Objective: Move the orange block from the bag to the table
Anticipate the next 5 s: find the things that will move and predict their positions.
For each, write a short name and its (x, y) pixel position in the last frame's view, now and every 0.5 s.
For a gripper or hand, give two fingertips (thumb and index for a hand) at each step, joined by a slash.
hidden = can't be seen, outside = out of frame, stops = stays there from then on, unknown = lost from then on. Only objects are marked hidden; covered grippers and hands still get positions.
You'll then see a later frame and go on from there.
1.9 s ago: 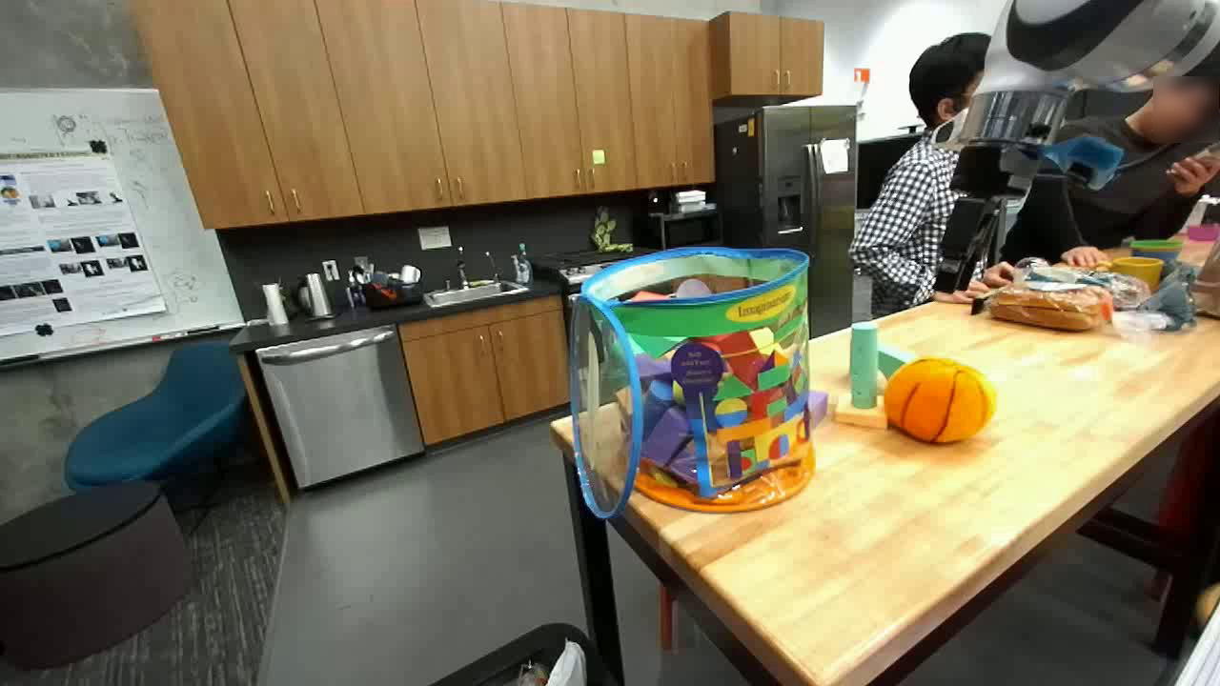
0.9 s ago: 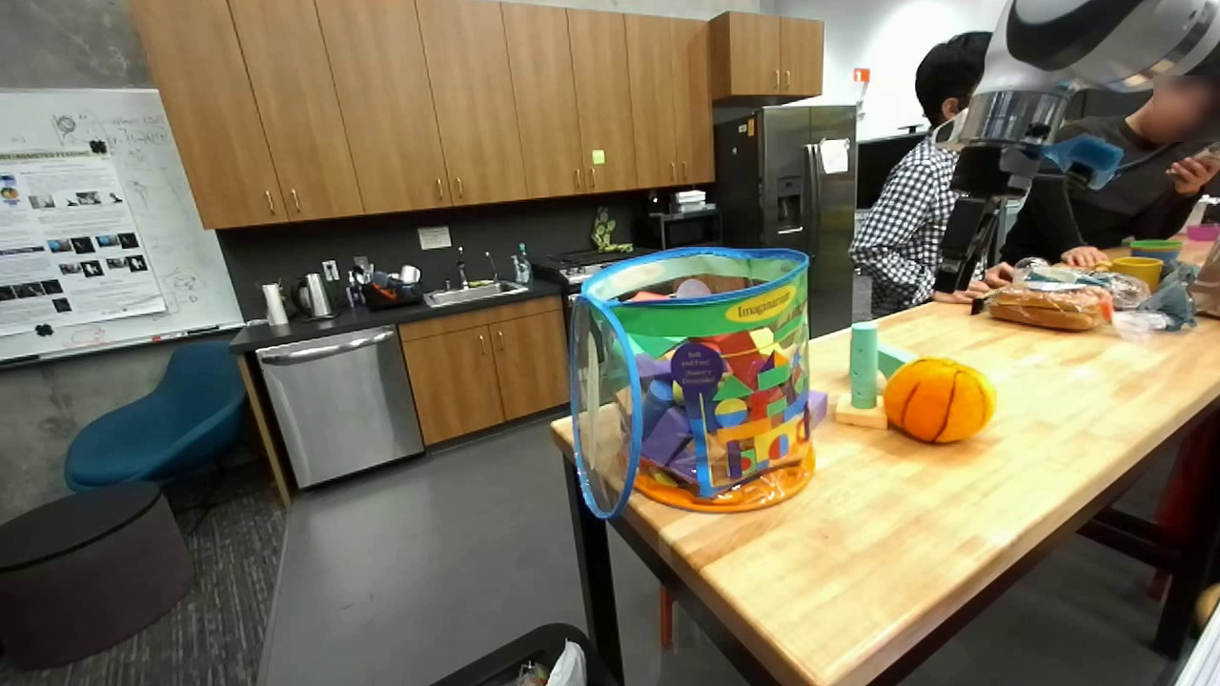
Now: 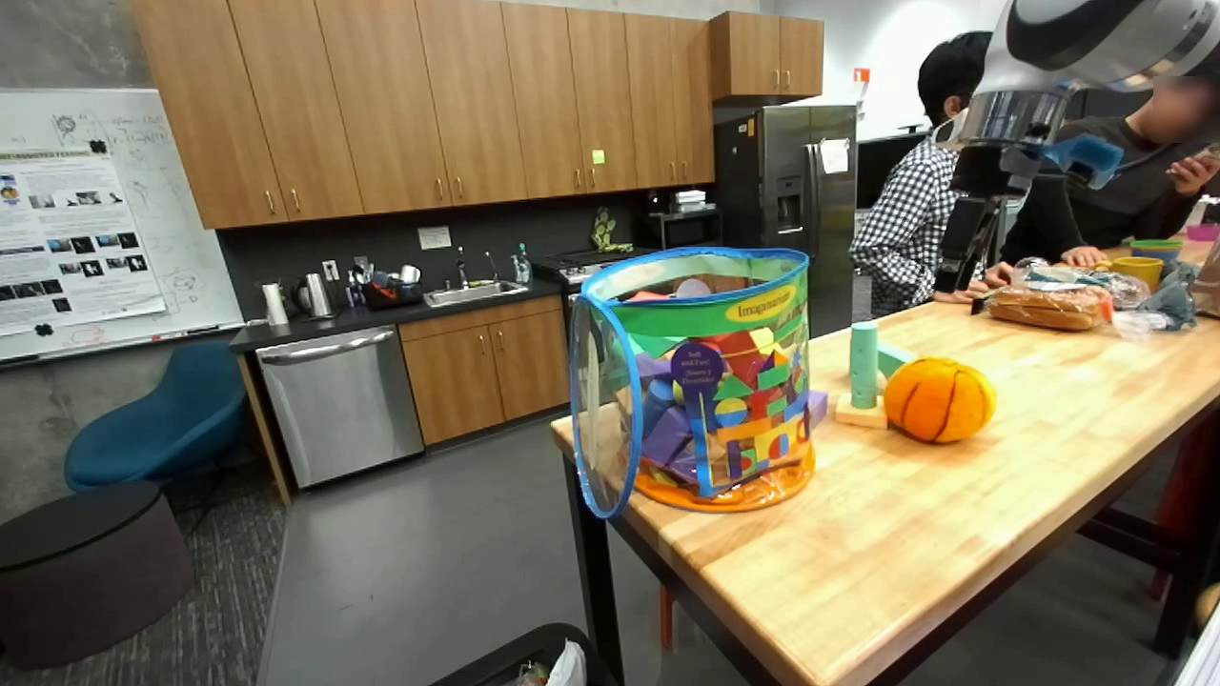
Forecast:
robot gripper: (942, 290)/(963, 286) (942, 290)/(963, 286) (942, 290)/(963, 286) (945, 252)/(966, 248) (910, 202)/(926, 199) (872, 151)/(884, 149) (854, 128)/(864, 126) (854, 128)/(864, 126) (844, 124)/(853, 122) (770, 132)/(782, 125) (687, 141)/(702, 129)

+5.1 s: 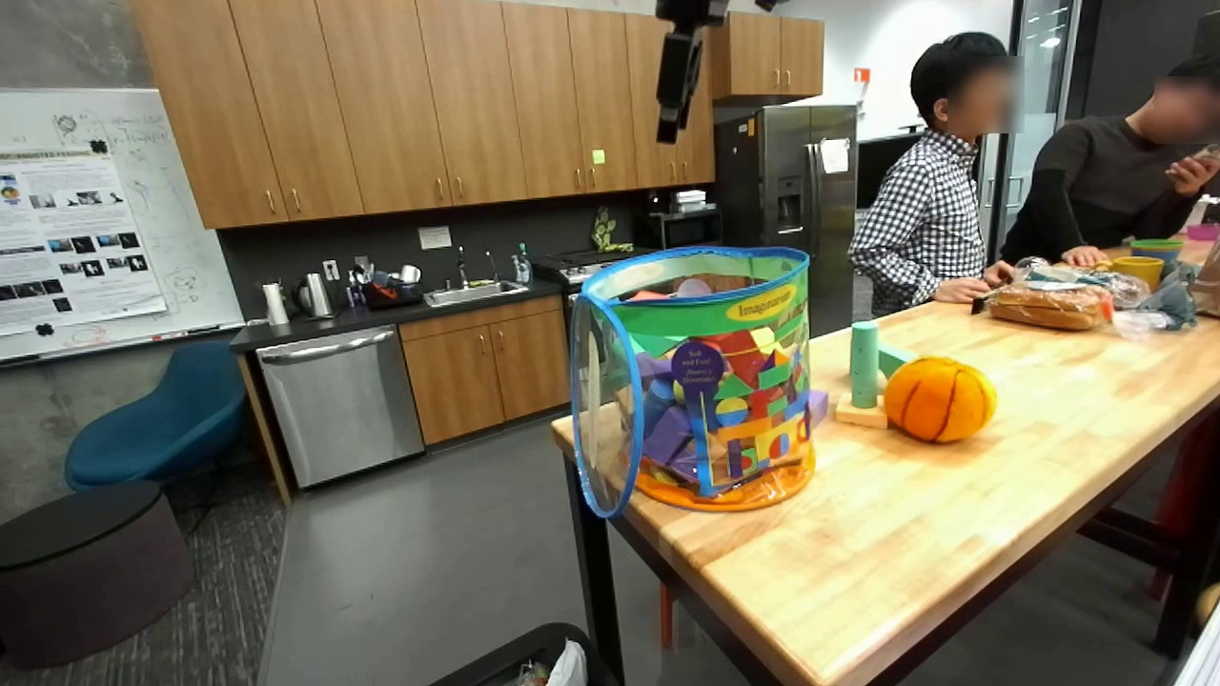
robot gripper: (665, 143)/(681, 130) (648, 203)/(662, 193) (652, 211)/(665, 204) (657, 234)/(672, 222) (662, 256)/(678, 240) (667, 277)/(684, 258) (665, 285)/(682, 265) (663, 293)/(680, 272) (656, 303)/(676, 282) (643, 319)/(668, 298) (646, 324)/(666, 307)

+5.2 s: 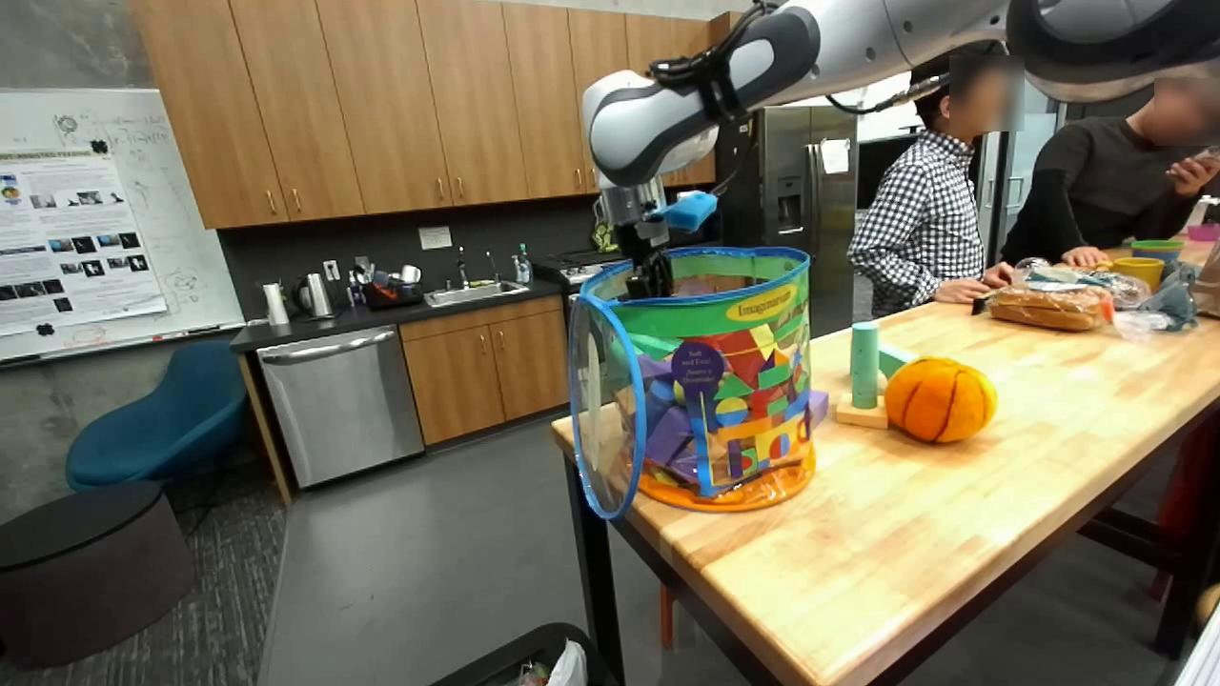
orange rectangular block: (665, 316) (674, 307) (682, 297) (706, 255) (727, 210) (747, 180) (776, 193) (811, 232) (844, 273) (855, 304) (842, 321)
robot gripper: (650, 324)/(667, 309) (661, 310)/(671, 301) (669, 299)/(677, 290) (694, 251)/(701, 241) (721, 199)/(728, 190) (746, 166)/(753, 157) (775, 181)/(783, 173) (808, 220)/(819, 212) (831, 263)/(843, 254) (830, 296)/(842, 287) (812, 314)/(823, 305)
hand on the right: (1109, 261)/(1096, 265) (1137, 250)/(1126, 254) (1169, 236)/(1161, 242) stops

